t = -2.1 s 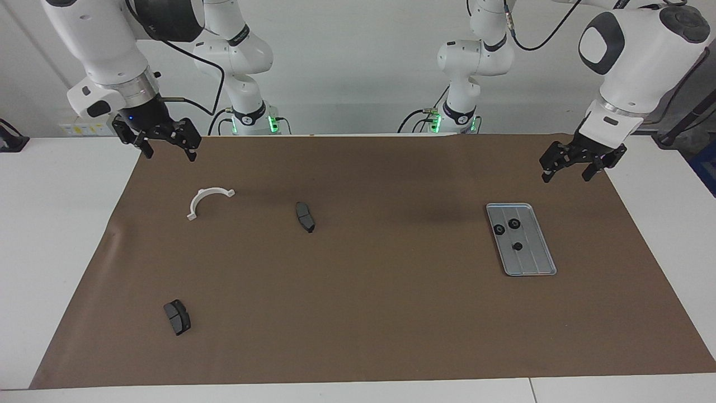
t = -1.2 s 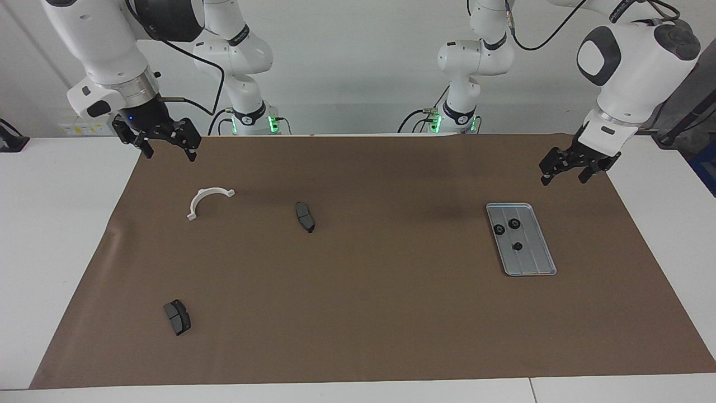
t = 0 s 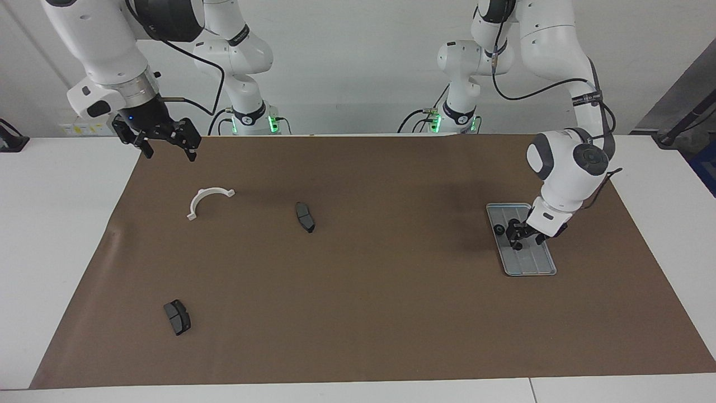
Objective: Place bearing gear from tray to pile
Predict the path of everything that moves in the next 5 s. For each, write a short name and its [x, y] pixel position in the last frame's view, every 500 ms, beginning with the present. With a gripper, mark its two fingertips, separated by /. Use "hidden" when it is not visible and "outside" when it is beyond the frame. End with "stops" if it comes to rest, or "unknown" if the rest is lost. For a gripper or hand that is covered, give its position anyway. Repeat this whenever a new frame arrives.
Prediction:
small black bearing gear: [517, 246] [517, 246] [517, 246] [517, 246] [516, 247] [505, 252] [396, 235] [373, 226] stops
robot's left gripper: [514, 245]/[539, 242] [513, 245]/[530, 243] [514, 247]/[528, 246] [516, 249]/[525, 248] [517, 250]/[525, 250] [474, 255]/[482, 254] [389, 234]/[396, 233] [363, 229]/[385, 226] [446, 249]/[470, 244] [523, 241]/[548, 244] [521, 228]/[542, 238]
robot's right gripper: [151, 155]/[191, 158] [151, 155]/[191, 158] [151, 155]/[191, 158] [151, 155]/[191, 158] [151, 155]/[191, 158] [151, 155]/[191, 158] [152, 154]/[191, 157] [153, 160]/[193, 163] [191, 182]/[229, 181] [310, 210]/[344, 210] [350, 221]/[382, 220]

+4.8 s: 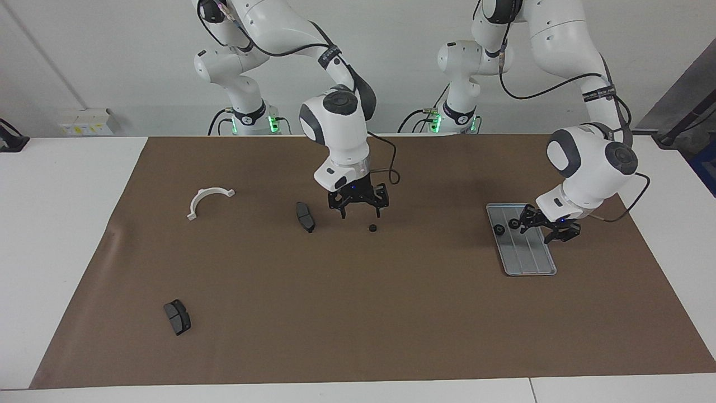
small black bearing gear: [373, 228] [373, 228] [373, 228] [373, 228] [373, 228] [373, 228] [373, 228] [359, 234] [296, 242] [251, 271] [240, 286]
black bearing gear: [515, 224] [515, 224] [515, 224] [515, 224] [516, 225] [523, 228] [503, 229] [480, 228] [438, 224] [379, 224] [373, 229]
robot's left gripper: [526, 232]/[549, 240] [508, 220]/[526, 230] [506, 218]/[522, 227] [510, 219]/[524, 228] [514, 221]/[523, 227] [520, 225]/[531, 230] [494, 227]/[506, 229] [478, 228]/[490, 228] [430, 222]/[442, 221] [371, 225]/[382, 224] [362, 227]/[379, 224]
robot's right gripper: [343, 216]/[376, 215] [355, 228]/[384, 227] [361, 225]/[388, 224] [360, 229]/[382, 228] [362, 230]/[381, 229] [363, 231]/[379, 230] [368, 231]/[375, 231] [356, 237]/[364, 237] [290, 245]/[299, 245] [246, 276]/[255, 276] [229, 294]/[237, 295]

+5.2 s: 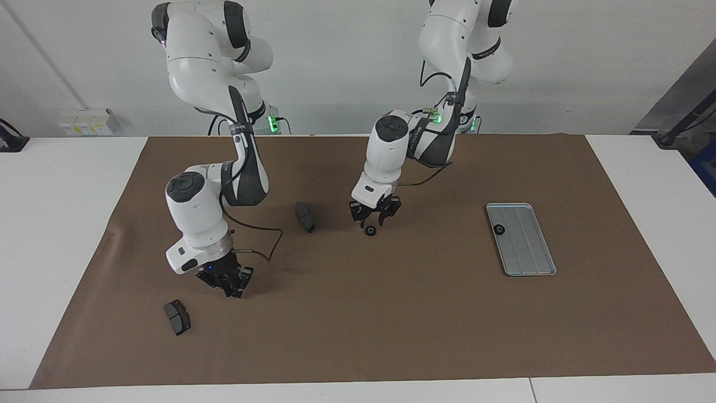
black bearing gear: [370, 231] [370, 231] [370, 231] [370, 231] [370, 231] [370, 231] [370, 231] [369, 231] [361, 233] [308, 239] [206, 261]
black bearing gear: [499, 229] hidden [499, 229] [499, 229] [499, 229] [499, 229] [499, 229] [499, 229] [499, 229] [505, 231] [514, 232]
robot's left gripper: [372, 232]/[393, 229] [475, 239]/[497, 241] [509, 233]/[531, 247] [503, 229]/[521, 248] [505, 223]/[518, 245] [505, 218]/[514, 240] [502, 218]/[510, 239] [501, 223]/[507, 238] [499, 226]/[503, 236] [502, 227]/[506, 237] [520, 227]/[527, 237]
robot's right gripper: [231, 294]/[240, 294] [223, 289]/[256, 290] [289, 256]/[323, 256] [350, 231]/[381, 232] [357, 230]/[386, 231] [356, 231]/[384, 232] [363, 233]/[376, 234] [364, 234]/[375, 234] [334, 232]/[347, 234] [243, 249]/[256, 250] [193, 260]/[206, 260]

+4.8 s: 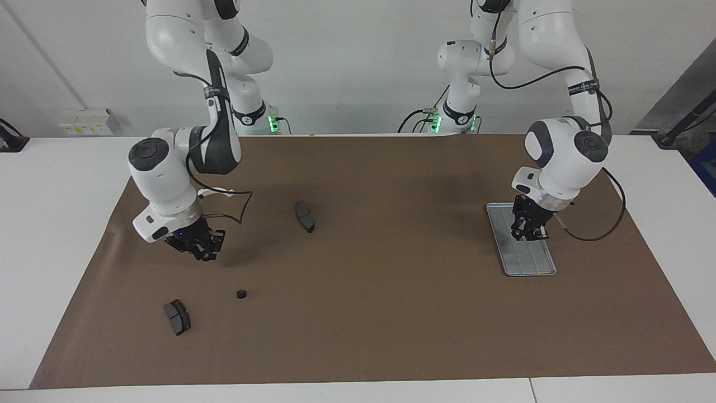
black bearing gear: [206, 256] [207, 271] stops
black bearing gear: [518, 233] [506, 229] [431, 218] [376, 214] [369, 223] stops
robot's left gripper: [517, 229]/[522, 239] [504, 226]/[514, 235] [428, 219]/[440, 222] [371, 215]/[382, 216] [359, 220]/[384, 221] [435, 225]/[465, 221] [534, 199]/[566, 196] [551, 159]/[587, 156] [554, 168]/[590, 165] [536, 175]/[572, 174] [538, 177]/[574, 175]
robot's right gripper: [201, 257]/[214, 257] [199, 271]/[211, 271] [195, 275]/[217, 274] [184, 257]/[220, 255] [213, 240]/[249, 239] [288, 230]/[322, 231] [346, 228]/[377, 230] [355, 226]/[385, 228] [357, 222]/[385, 224] [359, 224]/[380, 226] [359, 224]/[380, 226]

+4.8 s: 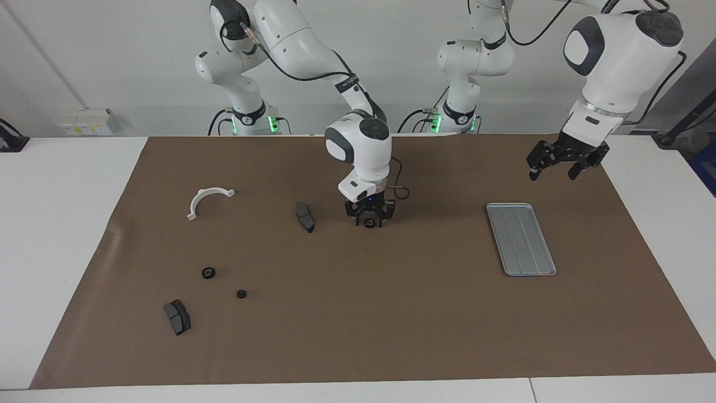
black bearing gear: [369, 223] [369, 223] [369, 223] [370, 223] [322, 226] [279, 229] [258, 234] [241, 237] stops
robot's right gripper: [359, 224]/[379, 226] [360, 223]/[380, 225] [363, 223]/[378, 224] [366, 222]/[377, 224] [337, 217]/[348, 218] [260, 231]/[272, 232] [231, 237]/[242, 238] [234, 234]/[249, 235] [213, 234]/[245, 236] [182, 210]/[219, 213] [158, 154]/[198, 158]

